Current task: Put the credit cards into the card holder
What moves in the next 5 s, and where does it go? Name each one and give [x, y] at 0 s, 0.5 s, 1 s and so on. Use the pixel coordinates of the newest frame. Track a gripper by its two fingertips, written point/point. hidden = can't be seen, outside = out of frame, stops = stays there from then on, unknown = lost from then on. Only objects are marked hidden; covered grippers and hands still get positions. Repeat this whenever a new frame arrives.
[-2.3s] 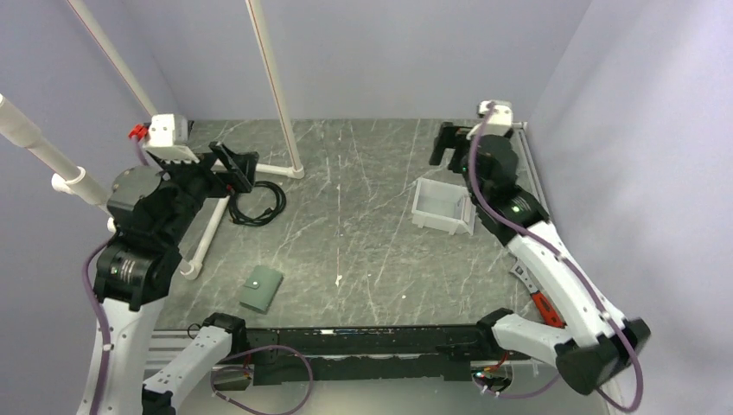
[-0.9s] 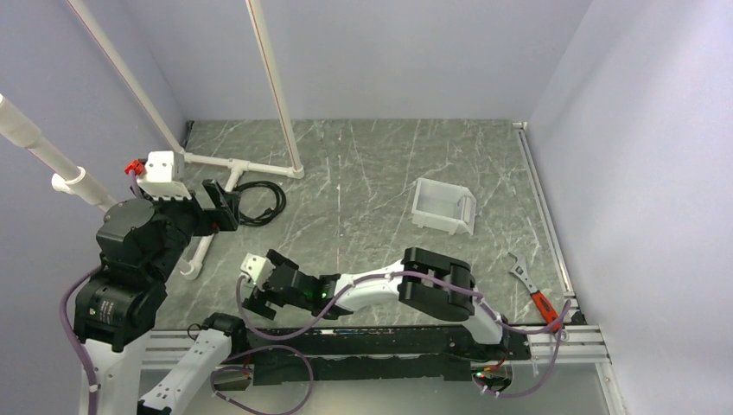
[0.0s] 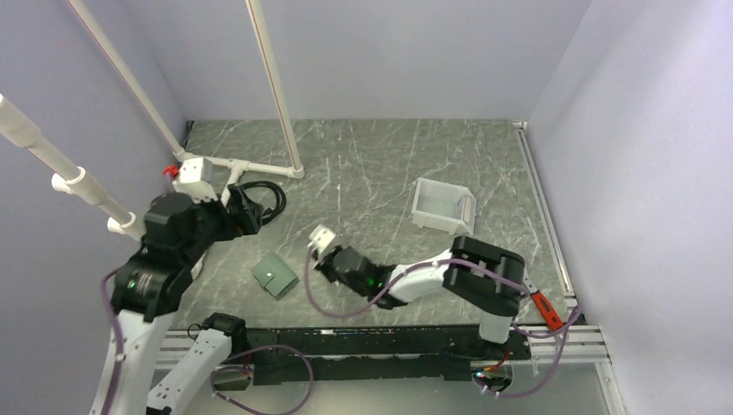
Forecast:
green card holder with blue sleeves: [275, 275] [275, 275] [275, 275] [276, 275] [282, 270] [286, 266] [290, 262] [298, 253] [302, 246] [301, 240] [297, 249]
robot's left gripper: [226, 210]/[262, 205] [256, 273]/[277, 254] [257, 286]/[260, 283] [259, 285]/[260, 284] [264, 277]/[276, 262] [275, 268]/[282, 260] [278, 263]/[279, 262] [279, 249]/[279, 249] [287, 244]/[287, 244] [285, 245]/[285, 245] [283, 249]/[283, 249]
robot's right gripper: [313, 257]/[313, 257] [303, 251]/[314, 245] [285, 257]/[296, 258] [281, 273]/[286, 274] [290, 264]/[291, 264] [292, 263]/[293, 263] [296, 261]/[296, 261] [304, 249]/[317, 250] [301, 264]/[321, 247] [309, 246]/[312, 244] [304, 251]/[318, 242]

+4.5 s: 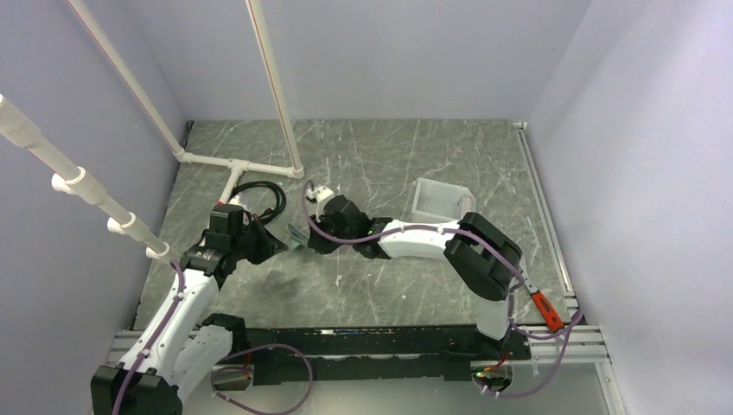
robot's left gripper: [285, 246]/[285, 246] [283, 249]/[283, 249] [282, 250]/[282, 250] [282, 250]/[282, 250] [279, 251]/[279, 251] [275, 254]/[275, 254] [281, 251]/[294, 241] [287, 250]/[293, 245] [285, 256]/[286, 256] [283, 262]/[283, 262] [281, 262]/[281, 262]
robot's right gripper: [309, 244]/[313, 242] [304, 251]/[318, 242] [293, 253]/[307, 242] [296, 253]/[305, 247] [301, 244]/[303, 242] [307, 236]/[307, 236] [337, 237]/[338, 237] [318, 237]/[337, 227] [287, 252]/[300, 241] [290, 257]/[305, 243] [295, 251]/[308, 239]

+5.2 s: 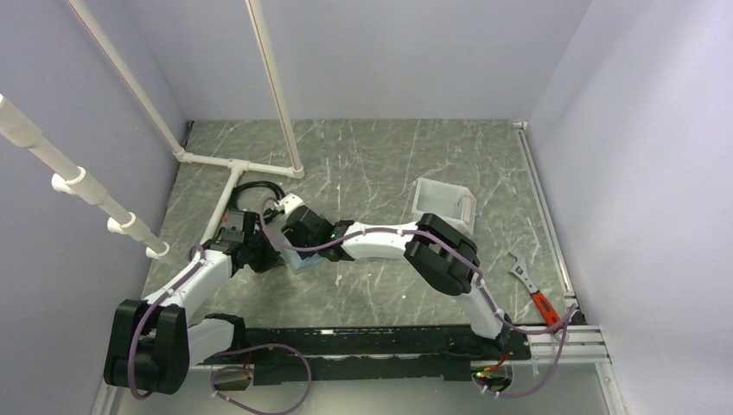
robot's left gripper: [283, 261]/[283, 261] [293, 249]/[294, 249] [298, 247]/[298, 247] [298, 247]/[298, 247] [298, 247]/[298, 247] [299, 247]/[299, 247] [298, 247]/[298, 247] [298, 247]/[298, 247] [300, 248]/[301, 247] [313, 245]/[314, 245] [313, 245]/[313, 245]
robot's right gripper: [298, 247]/[306, 241] [311, 239]/[313, 238] [312, 236]/[329, 229] [298, 242]/[321, 226] [318, 238]/[338, 227] [309, 242]/[333, 224] [303, 251]/[324, 233] [329, 234]/[344, 226] [332, 232]/[346, 226] [327, 230]/[353, 218] [316, 249]/[338, 232]

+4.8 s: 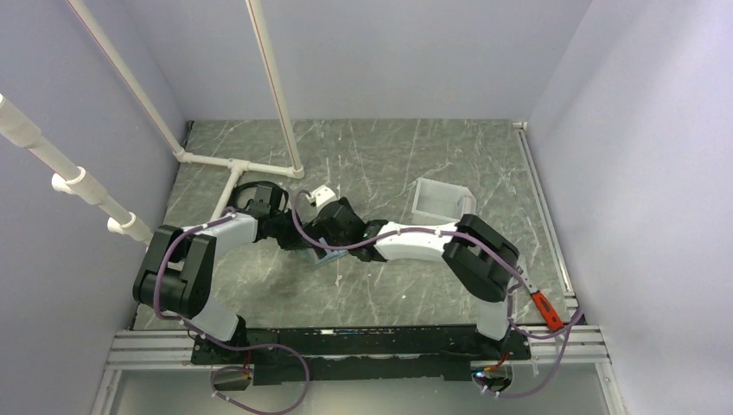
robot's left gripper: [313, 245]/[313, 245] [313, 245]/[313, 244] [311, 245]/[313, 244] [323, 238]/[323, 238] [324, 241]/[324, 241] [324, 241]/[324, 241] [318, 242]/[324, 239] [305, 251]/[308, 249] [311, 251]/[311, 251] [293, 254]/[302, 251] [306, 229]/[325, 225]
robot's right gripper: [316, 243]/[341, 225] [318, 247]/[337, 232] [331, 237]/[340, 231] [334, 235]/[343, 231] [359, 230]/[379, 222] [319, 231]/[335, 222] [341, 242]/[349, 239] [332, 246]/[341, 243] [324, 246]/[329, 244] [328, 239]/[345, 232] [436, 178]/[467, 184]

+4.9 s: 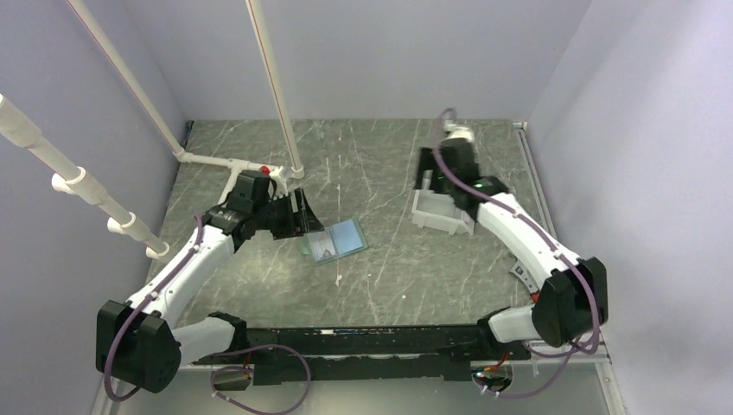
silver credit card: hidden hidden [465, 209] [466, 210] [468, 211] [468, 211] [471, 212] hidden hidden [336, 196] [324, 222]
robot's left gripper: [304, 232]/[323, 227] [313, 229]/[331, 226] [314, 230]/[332, 227] [315, 231]/[333, 228] [315, 231]/[333, 229] [315, 231]/[333, 229] [315, 232]/[333, 229] [315, 230]/[335, 227] [332, 211]/[341, 210] [332, 203]/[334, 203] [313, 215]/[313, 215]
robot's right gripper: [416, 178]/[447, 181] [460, 203]/[491, 210] [457, 207]/[484, 211] [463, 209]/[484, 211] [466, 208]/[478, 209] [469, 207]/[475, 208] [471, 205]/[473, 205] [465, 191]/[465, 191] [366, 185]/[366, 185] [346, 189]/[346, 189] [341, 201]/[350, 200]

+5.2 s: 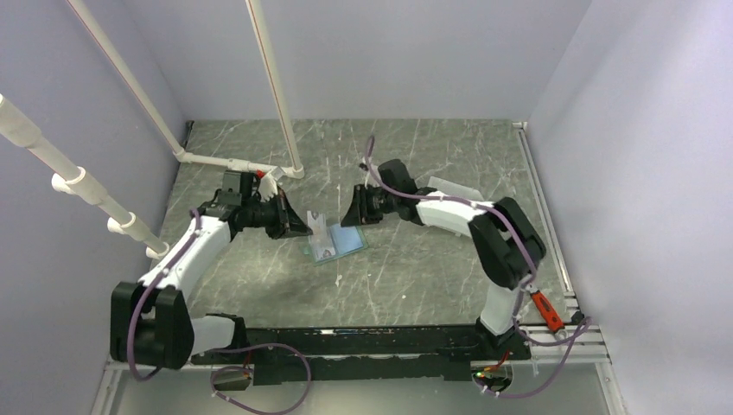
silver credit card: [320, 232] [323, 237] [325, 241] [327, 245] [328, 244] [328, 243] [328, 242] [330, 238] [325, 245] [328, 244] [328, 240]
robot's left gripper: [312, 231]/[312, 231] [322, 246]/[322, 246] stops

